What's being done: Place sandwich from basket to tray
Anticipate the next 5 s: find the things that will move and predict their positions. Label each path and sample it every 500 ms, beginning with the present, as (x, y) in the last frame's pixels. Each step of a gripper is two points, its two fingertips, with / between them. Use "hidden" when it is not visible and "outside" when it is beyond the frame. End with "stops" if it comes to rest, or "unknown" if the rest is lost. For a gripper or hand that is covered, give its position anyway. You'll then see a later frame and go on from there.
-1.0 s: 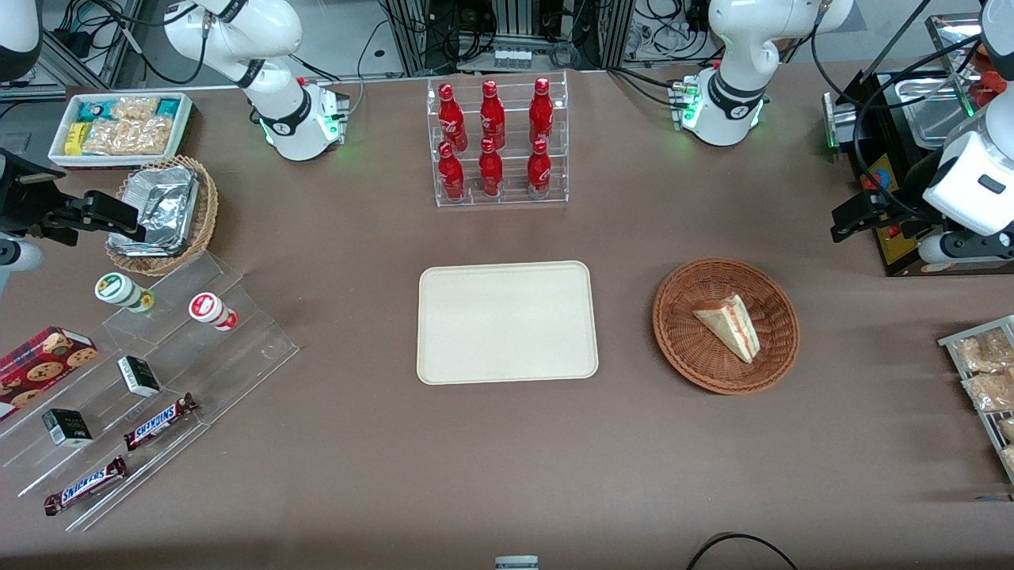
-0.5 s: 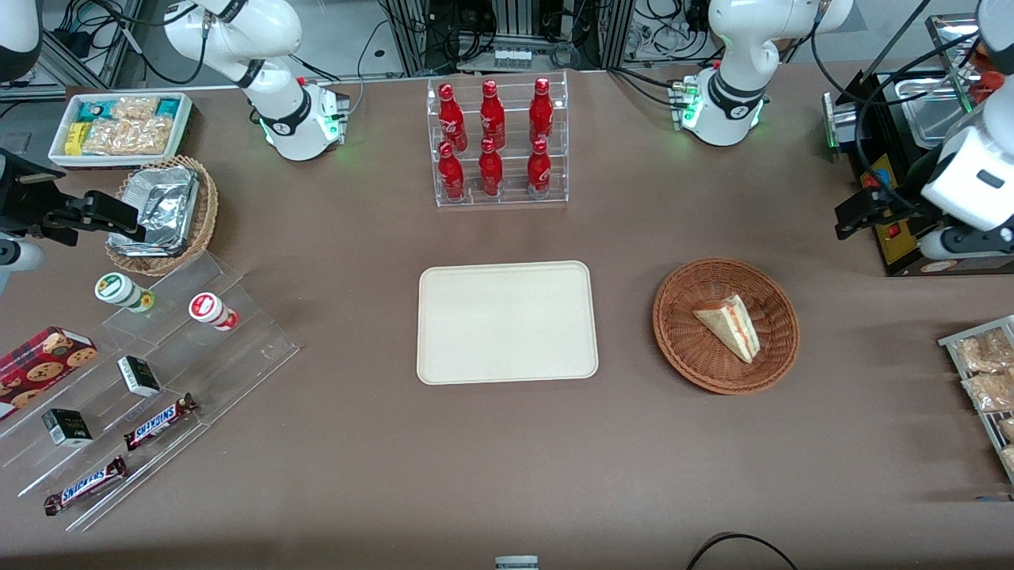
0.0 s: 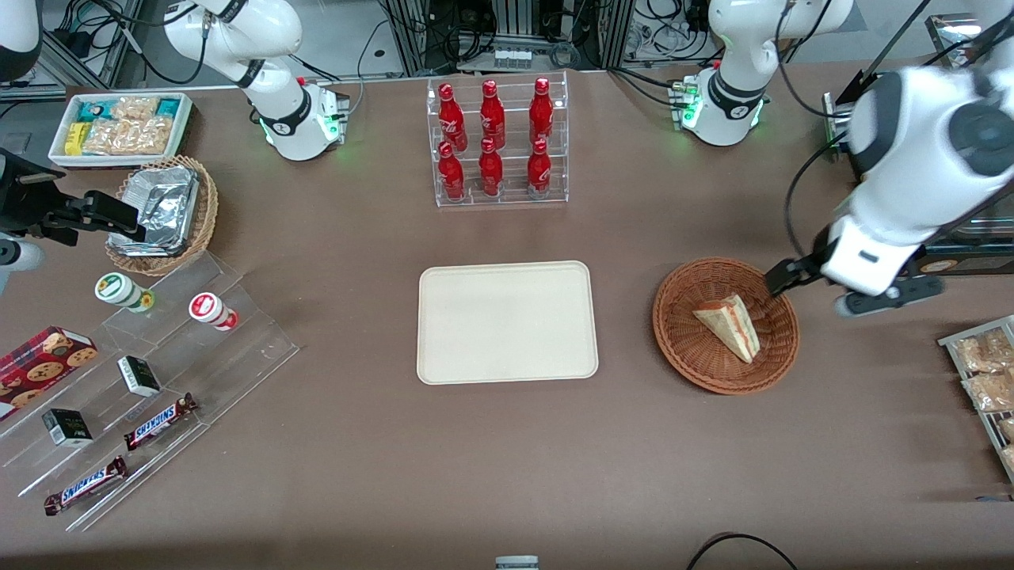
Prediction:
triangular sandwich: (729, 326) (729, 326) (730, 327) (731, 328) (735, 331) (689, 335) (579, 336) (516, 337) (504, 332) (503, 327) (503, 323)
gripper: (773, 293)/(825, 280) (737, 318)/(773, 296) (721, 328)/(754, 305) (715, 325)/(741, 307) (733, 318)/(745, 311) (693, 317)/(701, 314) (568, 304)/(576, 303) (504, 308)/(511, 309) (499, 305)/(506, 305) (491, 305)/(511, 306) (484, 305)/(529, 306)

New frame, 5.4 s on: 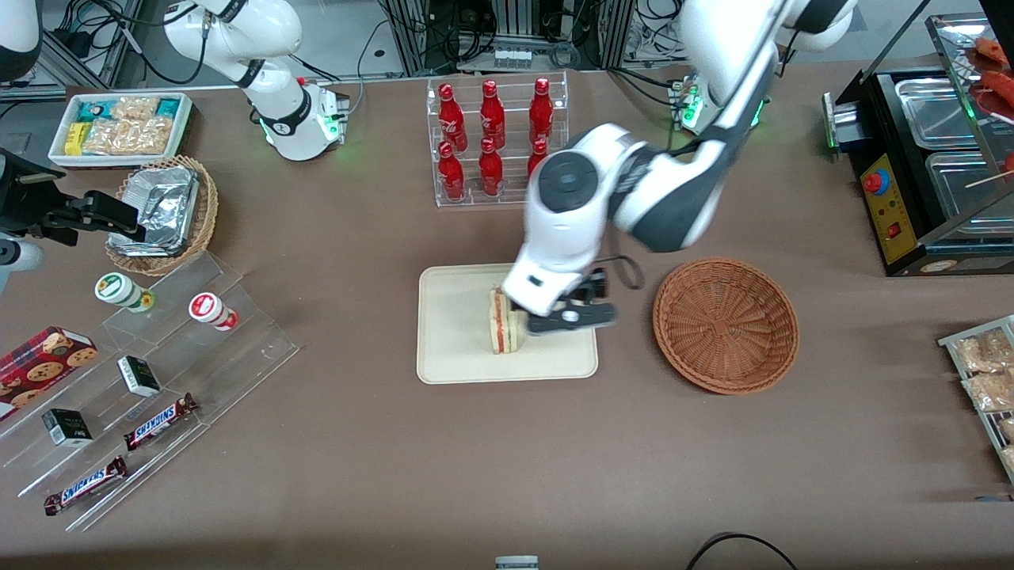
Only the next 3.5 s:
gripper: (533, 313)/(584, 305) (647, 300)/(704, 284) (732, 270)/(794, 259) (806, 242)/(872, 238) (829, 227)/(895, 222) (847, 237)/(914, 231) (853, 236)/(920, 230) (855, 236)/(922, 229)

